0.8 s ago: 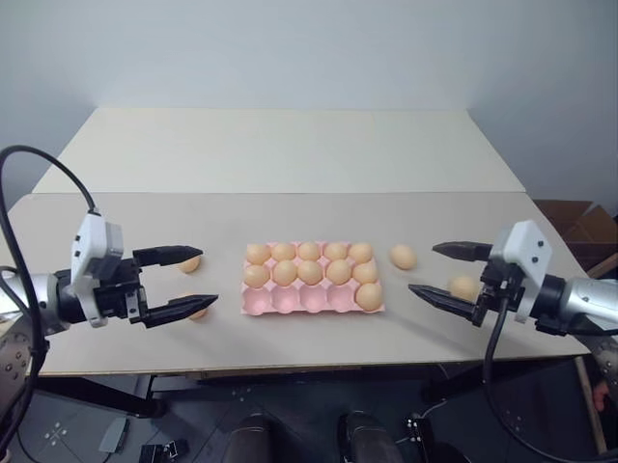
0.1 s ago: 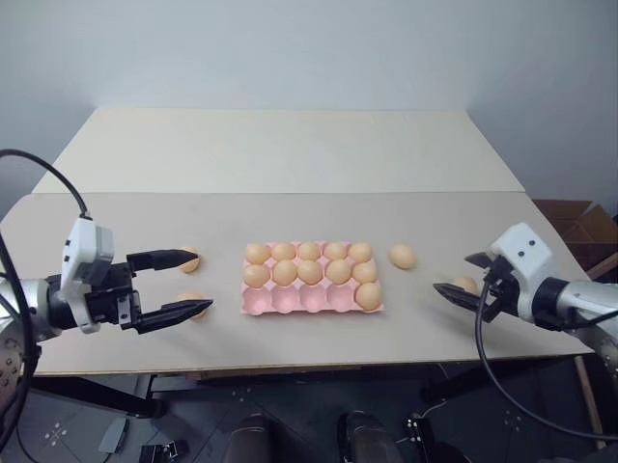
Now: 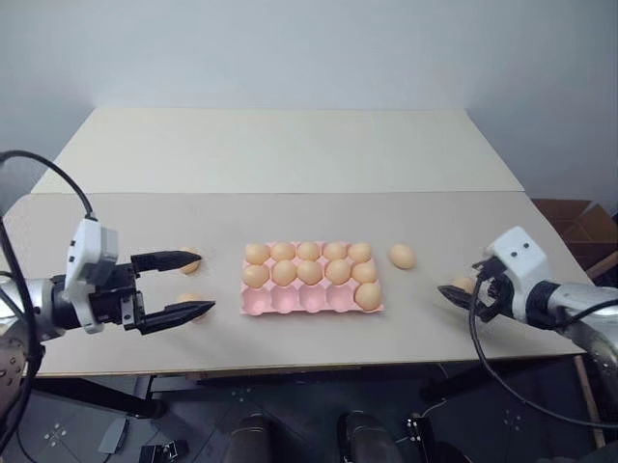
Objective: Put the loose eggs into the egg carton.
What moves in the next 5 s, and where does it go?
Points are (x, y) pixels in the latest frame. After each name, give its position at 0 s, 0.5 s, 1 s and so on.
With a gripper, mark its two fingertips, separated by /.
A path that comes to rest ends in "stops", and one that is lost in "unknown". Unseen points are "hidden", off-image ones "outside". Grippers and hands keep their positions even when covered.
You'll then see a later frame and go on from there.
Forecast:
light brown egg: (463, 288) (463, 286) (381, 254) (363, 272) (344, 291) (336, 298) stops
light brown egg: (403, 257) (400, 256) (395, 256) (396, 256) (397, 256) (397, 256) (397, 256) (398, 253) (337, 261) (310, 290) (308, 299)
left gripper: (202, 258)/(216, 303) (207, 255)/(221, 301) (207, 255)/(221, 301) (187, 258)/(204, 302) (168, 261)/(187, 303) (150, 274)/(170, 313) (158, 265)/(178, 306) (162, 265)/(183, 307) (165, 266)/(185, 308) (168, 265)/(188, 307) (168, 271)/(188, 313)
right gripper: (472, 265)/(437, 287) (463, 267)/(443, 288) (394, 245)/(368, 261) (413, 247)/(386, 271) (433, 250)/(405, 280) (456, 265)/(430, 297) (431, 247)/(402, 269) (412, 247)/(388, 260) (348, 252)/(323, 272) (323, 267)/(296, 297) (388, 242)/(362, 274)

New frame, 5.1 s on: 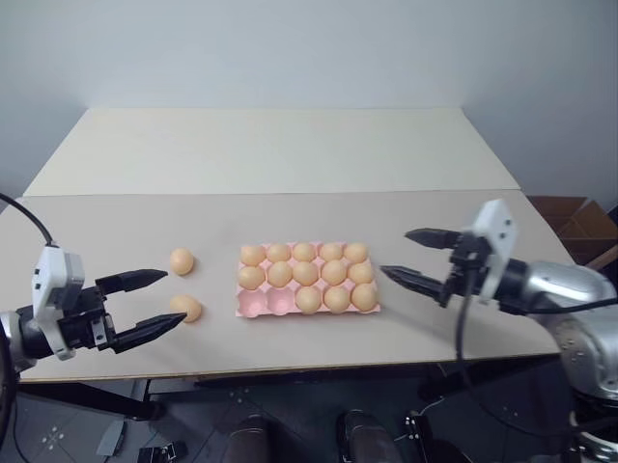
light brown egg: (185, 308) (185, 308) (190, 306) (192, 307) (247, 291) (282, 293) (286, 297) stops
light brown egg: (181, 261) (181, 261) (187, 259) (187, 259) (187, 259) (187, 259) (188, 259) (190, 259) (190, 259) (189, 259) (226, 269)
left gripper: (168, 273)/(187, 314) (126, 309)/(157, 335) (167, 292)/(203, 306) (181, 299)/(215, 305) (243, 278)/(269, 298) (276, 269)/(298, 302) (235, 271)/(258, 305) (164, 280)/(188, 313) (164, 268)/(189, 287) (182, 252)/(209, 252) (226, 256)/(248, 270)
right gripper: (405, 234)/(380, 267) (428, 258)/(408, 294) (420, 259)/(404, 298) (423, 255)/(404, 294) (422, 256)/(401, 294) (421, 256)/(397, 293) (421, 259)/(399, 297) (421, 264)/(404, 305) (421, 260)/(404, 302) (422, 254)/(403, 296) (426, 253)/(404, 294)

